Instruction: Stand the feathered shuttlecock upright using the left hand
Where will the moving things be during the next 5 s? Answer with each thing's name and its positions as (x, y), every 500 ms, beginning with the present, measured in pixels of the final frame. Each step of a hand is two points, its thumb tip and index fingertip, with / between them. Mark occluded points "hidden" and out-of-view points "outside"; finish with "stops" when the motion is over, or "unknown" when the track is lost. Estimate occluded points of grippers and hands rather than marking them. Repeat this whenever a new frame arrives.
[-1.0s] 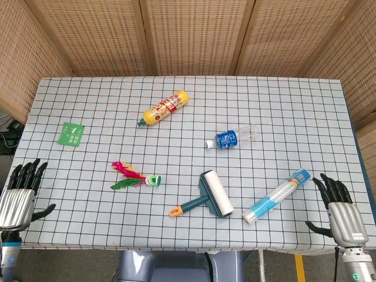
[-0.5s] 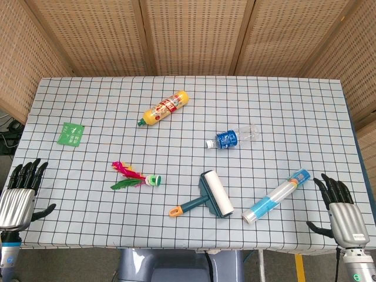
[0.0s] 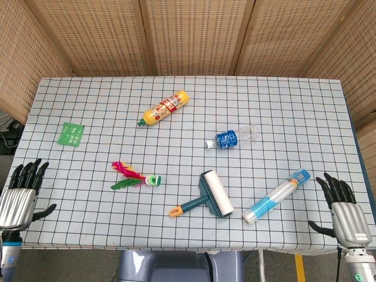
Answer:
colorful feathered shuttlecock: (136, 177) (136, 177) (136, 177) (136, 177) (136, 177) (136, 177) (136, 179) (136, 181) (135, 182) (133, 180) (122, 165)
left robot hand: (56, 205)/(48, 163) (67, 193)/(68, 160) (89, 175)/(95, 156) (109, 174)/(113, 159) (116, 173)/(119, 161) (119, 175)/(123, 165) (117, 174)/(119, 169) (117, 175)/(119, 172) (116, 176)/(118, 173) (114, 173)/(116, 170) (111, 160)/(115, 156)
right robot hand: (308, 221)/(317, 178) (309, 221)/(317, 177) (312, 220)/(321, 176) (314, 218)/(326, 175) (315, 218)/(326, 174) stops

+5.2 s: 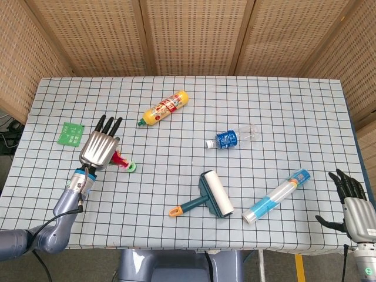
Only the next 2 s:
left robot hand: (110, 155)/(115, 150) (108, 151)/(112, 147) (107, 153)/(111, 149) (107, 151)/(123, 119) (90, 180)/(96, 144)

